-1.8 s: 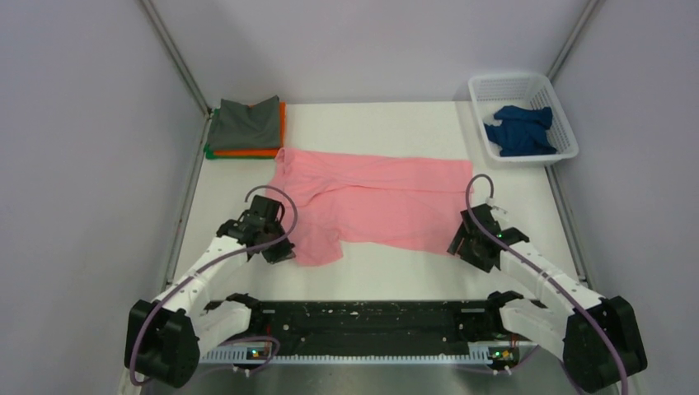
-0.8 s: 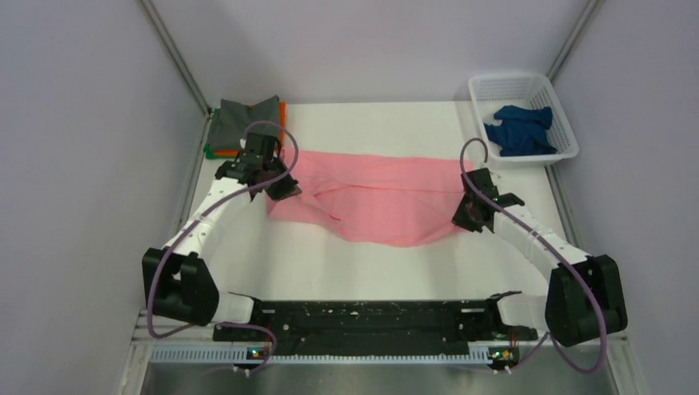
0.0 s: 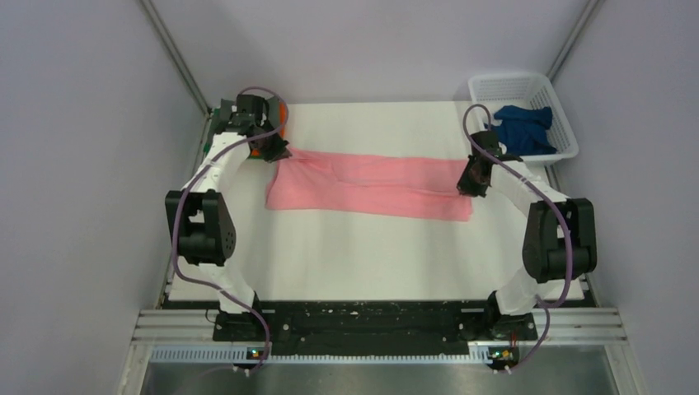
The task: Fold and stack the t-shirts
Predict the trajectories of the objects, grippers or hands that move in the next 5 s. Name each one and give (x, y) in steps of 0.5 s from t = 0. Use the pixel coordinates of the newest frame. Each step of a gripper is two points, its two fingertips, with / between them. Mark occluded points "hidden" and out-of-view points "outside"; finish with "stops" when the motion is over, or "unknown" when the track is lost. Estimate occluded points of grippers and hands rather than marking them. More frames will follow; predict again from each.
pink t-shirt: (369, 184) (369, 184) (369, 184) (374, 195) (375, 200) (375, 200) (375, 200) (375, 200) (374, 196) (374, 181) (373, 165)
robot's left gripper: (290, 155)/(290, 155) (281, 155)/(302, 139) (309, 175)/(330, 159) (350, 140)/(366, 123) (381, 127)/(395, 113) (342, 196)/(367, 191) (329, 280)/(351, 276) (340, 282)/(351, 281) (350, 267)/(350, 267) (351, 202)/(351, 202) (347, 162)/(347, 162)
robot's right gripper: (463, 192)/(464, 193) (455, 180)/(473, 187) (411, 161)/(439, 165) (391, 215)/(418, 213) (377, 226)/(405, 221) (396, 263)/(423, 266) (396, 274)/(417, 278) (398, 277)/(411, 280) (399, 269)/(400, 269) (397, 217)/(397, 217) (398, 176)/(398, 177)

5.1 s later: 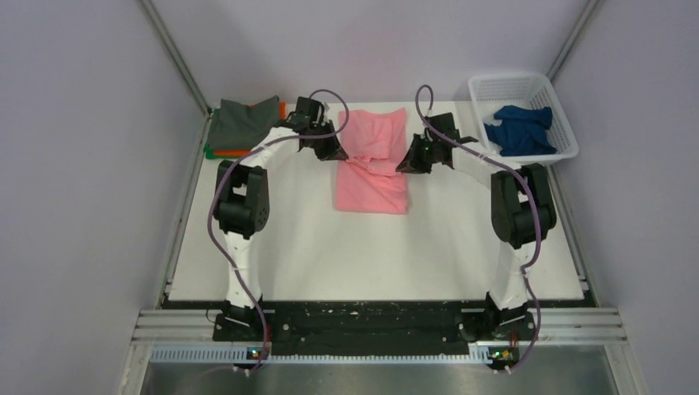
pink t-shirt: (372, 161) (372, 161) (372, 160) (372, 160) (372, 160) (372, 184) (371, 198) (370, 186) stops
robot's left gripper: (348, 158)/(348, 158) (341, 152)/(357, 144) (326, 162)/(347, 150) (331, 210)/(347, 201) (344, 210)/(344, 210) (335, 237)/(335, 237) (332, 212)/(332, 212) (338, 153)/(338, 153) (347, 144)/(347, 144) (328, 153)/(352, 144) (333, 176)/(354, 171)
robot's right gripper: (398, 170)/(398, 170) (393, 150)/(401, 154) (397, 161)/(413, 169) (405, 203)/(417, 208) (405, 212)/(406, 212) (408, 239)/(408, 239) (402, 219)/(403, 219) (413, 171)/(413, 171) (418, 164)/(418, 164) (416, 152)/(436, 163) (423, 162)/(444, 169)

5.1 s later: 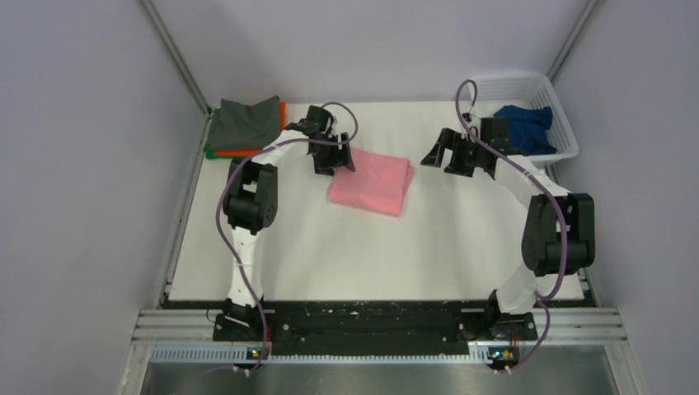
pink t-shirt: (371, 181) (369, 183) (309, 153) (281, 128) (263, 115) (262, 117) stops
robot's left gripper: (335, 175)/(354, 171) (343, 175)/(343, 175) (283, 131)/(283, 131) (262, 98)/(262, 98) (251, 82)/(251, 82) (243, 97)/(243, 97) (210, 114)/(236, 110) (218, 127)/(244, 118) (226, 130)/(250, 118) (222, 133)/(244, 123) (223, 121)/(248, 111)
robot's right gripper: (423, 162)/(444, 169) (425, 158)/(447, 164) (433, 156)/(458, 160) (435, 158)/(461, 162) (435, 160)/(461, 163) (435, 163)/(461, 167) (435, 164)/(462, 168) (438, 161)/(465, 166) (438, 156)/(465, 162) (443, 158)/(471, 164) (445, 157)/(474, 161)

